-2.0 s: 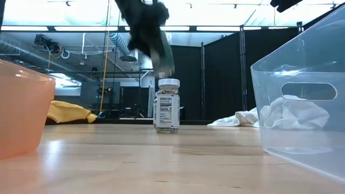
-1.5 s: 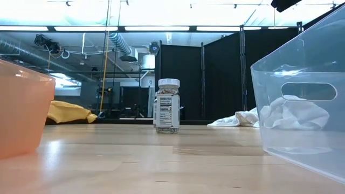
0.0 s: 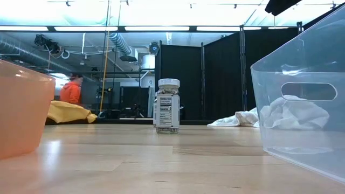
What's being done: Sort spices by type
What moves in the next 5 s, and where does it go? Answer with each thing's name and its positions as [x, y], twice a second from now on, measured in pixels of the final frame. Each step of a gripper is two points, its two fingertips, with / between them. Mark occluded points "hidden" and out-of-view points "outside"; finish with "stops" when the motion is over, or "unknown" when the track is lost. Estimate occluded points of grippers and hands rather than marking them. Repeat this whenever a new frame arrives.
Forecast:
robot's right gripper: [268, 6]/[275, 10] [268, 6]/[274, 9] [267, 6]/[273, 9] [261, 3]/[267, 6] outside outside/[178, 7] [150, 52]/[165, 56] [151, 74]/[166, 79] [154, 91]/[167, 94] [161, 98]/[169, 99] [168, 40]/[175, 47]

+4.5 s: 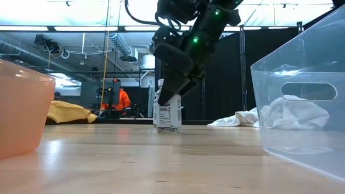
white-lidded bagel seasoning jar: [169, 106] hidden hidden [327, 30] [317, 31] [316, 47] [321, 71] [317, 77] [313, 84] [312, 86] [312, 86]
robot's right gripper: [161, 98]/[169, 99] [168, 40]/[175, 47] outside outside outside/[304, 9] outside/[300, 22] [340, 30]/[304, 48] [329, 26]/[289, 50] outside [170, 4]/[181, 11] [153, 55]/[166, 56]

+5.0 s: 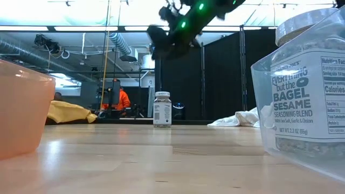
white-lidded bagel seasoning jar: [162, 110] [162, 110] [163, 110] [163, 109] [163, 109] [163, 109] [163, 106] [160, 90] [163, 60] hidden hidden
robot's right gripper: [153, 55]/[166, 56] [155, 86]/[168, 85] [156, 92]/[166, 93] [159, 89]/[161, 89] [152, 62]/[166, 66] [150, 97]/[170, 100] [153, 105]/[165, 107] [151, 103]/[162, 106] [158, 38]/[167, 45] outside outside

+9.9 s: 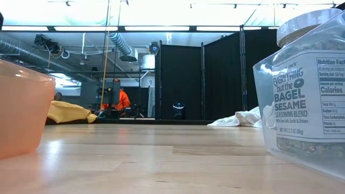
robot's right gripper: outside outside outside outside outside outside/[319, 5] outside/[319, 11] stops

